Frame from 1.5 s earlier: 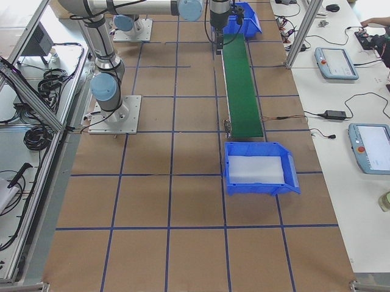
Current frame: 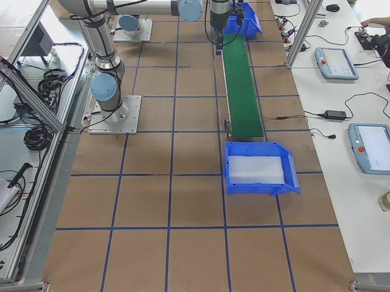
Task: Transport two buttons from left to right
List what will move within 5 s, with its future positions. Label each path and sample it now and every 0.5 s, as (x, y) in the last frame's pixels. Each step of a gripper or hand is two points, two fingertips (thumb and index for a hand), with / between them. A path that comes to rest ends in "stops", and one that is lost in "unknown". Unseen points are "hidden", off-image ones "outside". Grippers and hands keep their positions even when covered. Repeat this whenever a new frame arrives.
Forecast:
right gripper: (234, 15)/(234, 12) (239, 15)/(239, 12) (243, 15)/(243, 12) (244, 16)/(244, 13) (245, 17)/(245, 14) (246, 18)/(246, 15) (246, 18)/(246, 15) (245, 17)/(245, 14) (244, 15)/(244, 12) (237, 11)/(237, 9) (235, 16)/(235, 13)

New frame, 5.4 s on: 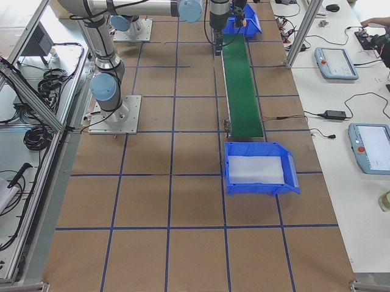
yellow-capped push button: (239, 24) (237, 30) (235, 36) (234, 38) (234, 40) (235, 42) (235, 43) (235, 44) (235, 46) stops
right gripper: (238, 26)/(238, 23) (236, 33)/(236, 30) (235, 35)/(235, 31) (238, 27)/(238, 23) (239, 17)/(239, 14) (239, 10)/(239, 7) (237, 10)/(237, 6) (236, 12)/(236, 9) (234, 15)/(234, 12) (233, 18)/(233, 15) (233, 18)/(233, 15)

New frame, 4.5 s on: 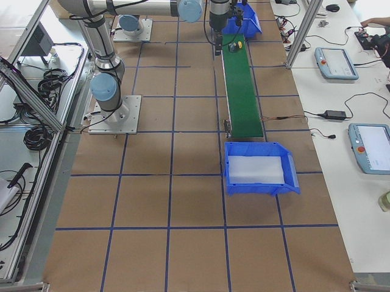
yellow-capped push button: (235, 47) (235, 48) (236, 49) (236, 51) (236, 52) (236, 54) (236, 55) (237, 56) (237, 57) (237, 59) (237, 61)
left gripper: (218, 55)/(218, 52) (218, 56)/(218, 52) (218, 56)/(218, 52) (218, 56)/(218, 52) (218, 56)/(218, 52) (218, 56)/(218, 52) (219, 55)/(220, 52) (224, 58)/(224, 55) (229, 62)/(229, 58) (232, 64)/(232, 60) (234, 65)/(234, 61)

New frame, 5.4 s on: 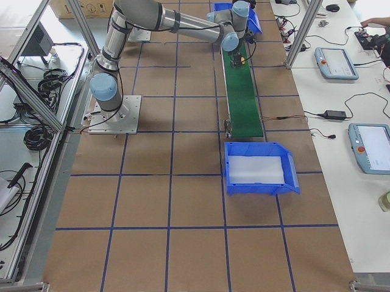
yellow-capped push button: (238, 62) (240, 64) (242, 67) (245, 69) (245, 94) (244, 119) (240, 139) (241, 152) (243, 160) (244, 164) (244, 166)
left gripper: (236, 66)/(236, 62) (238, 69)/(238, 65) (240, 71)/(240, 68) (242, 74)/(242, 70) (241, 99)/(241, 95) (239, 124)/(240, 120) (236, 144)/(237, 140) (237, 157)/(237, 153) (239, 165)/(239, 160) (240, 169)/(240, 165) (241, 171)/(241, 167)
right gripper: (239, 22)/(239, 19) (238, 27)/(238, 24) (237, 32)/(237, 29) (236, 37)/(236, 34) (232, 19)/(232, 16) (229, 5)/(229, 2) outside outside outside outside outside
human hand: (366, 25)/(362, 26) (366, 25)/(362, 26) (366, 25)/(362, 26) (366, 25)/(362, 26) (366, 25)/(362, 26) (366, 25)/(362, 26) (366, 25)/(362, 26) (366, 25)/(361, 26) (352, 19)/(347, 17) (335, 12)/(329, 6) (334, 12)/(328, 7)

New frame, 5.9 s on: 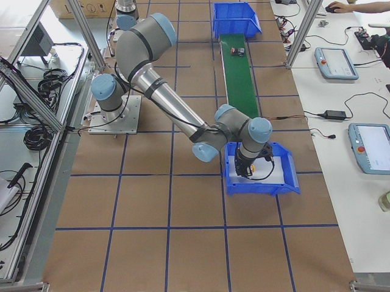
red-capped push button: (238, 52) (238, 53) (238, 55) (238, 56) hidden hidden hidden hidden (240, 65) stops
left gripper: (243, 175)/(241, 171) (243, 176)/(241, 169) (245, 174)/(243, 167) (252, 168)/(250, 162) (252, 146)/(251, 140) (253, 123)/(252, 118) (253, 100)/(253, 95) (248, 84)/(248, 80) (246, 76)/(246, 72) (247, 74)/(247, 70) (249, 72)/(249, 68)
human hand: (333, 12)/(326, 8) (333, 12)/(326, 8) (333, 12)/(327, 8) outside outside outside (333, 12)/(325, 9) (333, 12)/(325, 9) (337, 13)/(330, 10) (346, 16)/(340, 12) (354, 18)/(350, 14)

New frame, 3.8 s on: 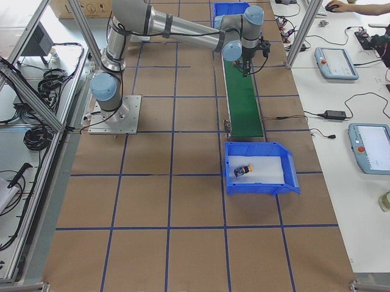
red-capped push button: (239, 64) (240, 65) (240, 67) (240, 68) (240, 69) (241, 70) (241, 72) (242, 77) (246, 89) (249, 101) (250, 120)
left gripper: (246, 77)/(246, 72) (247, 75)/(247, 71) (248, 73)/(248, 69) (249, 71)/(249, 67) (248, 72)/(248, 68) (247, 73)/(247, 69) (247, 75)/(247, 71) (247, 80)/(247, 77) (251, 92)/(250, 88) (254, 104)/(254, 100) (255, 123)/(255, 119)
human hand: (333, 12)/(325, 9) (341, 14)/(335, 11) (350, 17)/(345, 13) (359, 20)/(355, 15) (362, 22)/(358, 19) (364, 24)/(360, 23) (366, 25)/(362, 26) stops

